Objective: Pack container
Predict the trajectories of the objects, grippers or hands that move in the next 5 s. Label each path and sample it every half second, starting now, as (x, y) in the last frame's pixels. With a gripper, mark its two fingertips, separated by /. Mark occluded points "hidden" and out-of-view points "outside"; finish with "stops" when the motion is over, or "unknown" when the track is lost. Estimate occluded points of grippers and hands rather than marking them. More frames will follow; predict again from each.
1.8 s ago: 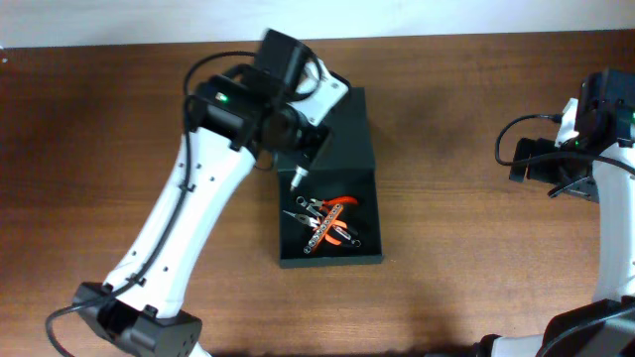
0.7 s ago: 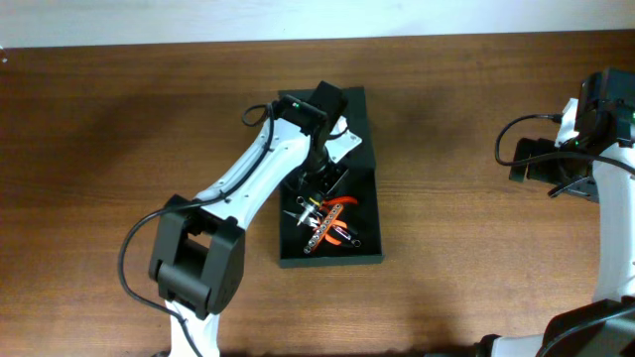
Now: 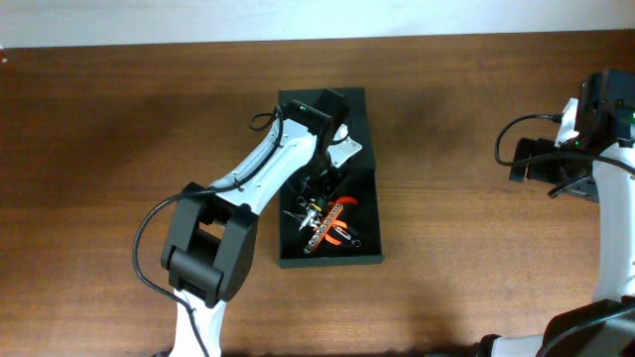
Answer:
robot's left gripper: (322, 190)/(331, 196) (316, 186)/(340, 200) (324, 139)/(358, 160) (251, 70)/(308, 75) (177, 92)/(227, 72) (221, 136)/(221, 136) (227, 145)/(227, 145) (244, 133)/(244, 133) (263, 151)/(263, 151) (268, 154)/(268, 154) (268, 154)/(268, 154)
robot's right gripper: (515, 174)/(570, 189) (515, 174)/(570, 189) (515, 174)/(570, 189) (515, 174)/(570, 189) (498, 141)/(546, 157) (452, 117)/(455, 118) (403, 143)/(403, 143) (400, 139)/(400, 139) (393, 141)/(393, 141) (375, 155)/(375, 155) (367, 159)/(367, 159)

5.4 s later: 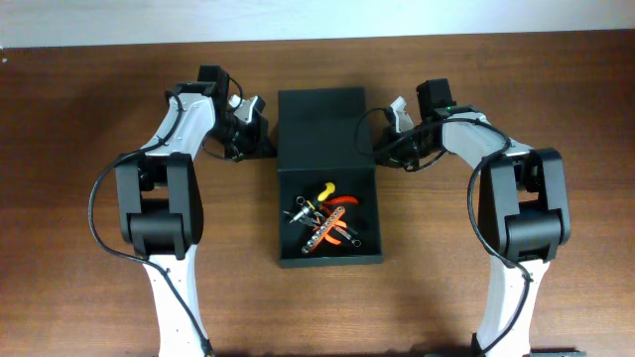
dark green box with hinged lid: (327, 178) (327, 176) (326, 167) (325, 150) (326, 160) (328, 177) (331, 197) (332, 219) stops
robot's left gripper: (272, 153)/(272, 153) (276, 149)/(276, 149) (282, 139)/(282, 139) (294, 134)/(294, 134) (293, 121)/(293, 121) (294, 131)/(294, 131) (294, 155)/(294, 155) (280, 157)/(280, 157) (227, 153)/(227, 153) (188, 186)/(188, 186) (181, 259)/(181, 259)
robot's right gripper: (366, 158)/(366, 158) (364, 155)/(364, 155) (360, 143)/(360, 143) (357, 119)/(357, 119) (358, 118)/(358, 118) (362, 109)/(362, 109) (368, 121)/(368, 121) (394, 142)/(394, 142) (462, 194)/(463, 194) (498, 234)/(498, 234) (505, 292)/(505, 292)

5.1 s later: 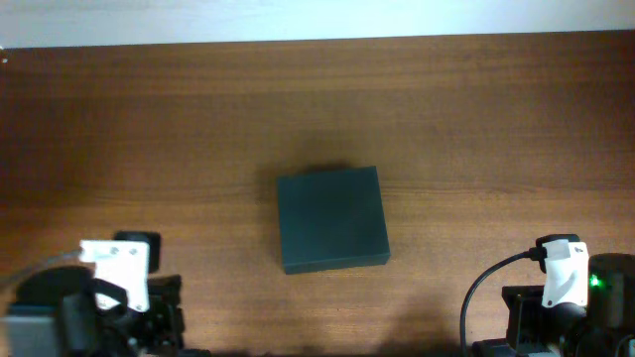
robot's left gripper: (191, 273)/(191, 273) (213, 275)/(213, 275) (202, 255)/(232, 251) (192, 256)/(242, 250) stops
robot's right gripper: (504, 292)/(504, 292) (505, 271)/(505, 271) (495, 268)/(518, 268) (475, 264)/(536, 266) (475, 264)/(536, 266) (475, 264)/(536, 266) (475, 264)/(536, 266) (479, 256)/(541, 257) (519, 189)/(592, 193) (496, 192)/(560, 194) (482, 200)/(543, 201)

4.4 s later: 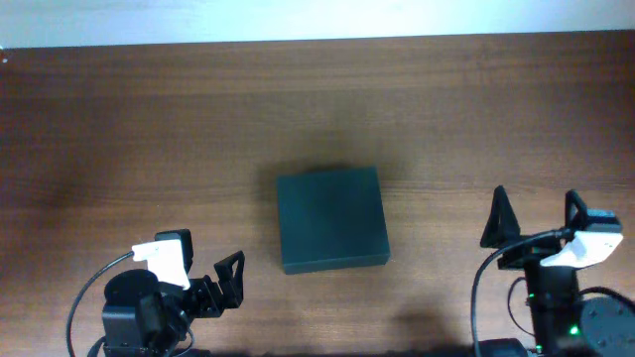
robot's left gripper: (192, 256)/(243, 250) (192, 256)/(243, 250) (192, 256)/(243, 250) (192, 256)/(243, 250) (192, 256)/(243, 250) (192, 256)/(243, 250) (192, 256)/(243, 250) (192, 256)/(243, 250) (192, 256)/(243, 250) (192, 256)/(243, 250) (182, 244)/(235, 238)
robot's right gripper: (498, 190)/(563, 193) (483, 199)/(544, 200) (474, 203)/(532, 203) (465, 203)/(521, 203) (459, 207)/(513, 206) (454, 213)/(505, 212) stops

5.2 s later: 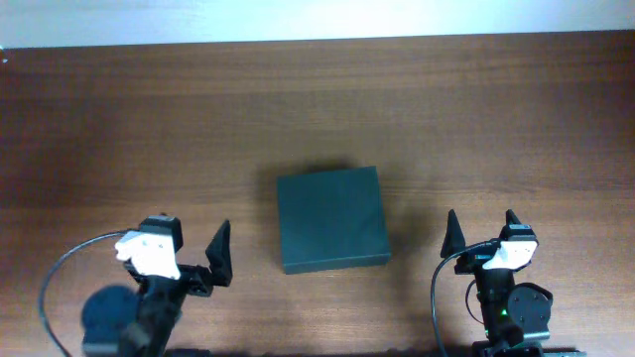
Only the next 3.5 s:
robot's left gripper: (168, 212)/(229, 217) (139, 207)/(212, 214) (154, 200)/(222, 209) (159, 206)/(220, 211) (163, 221)/(218, 220) stops

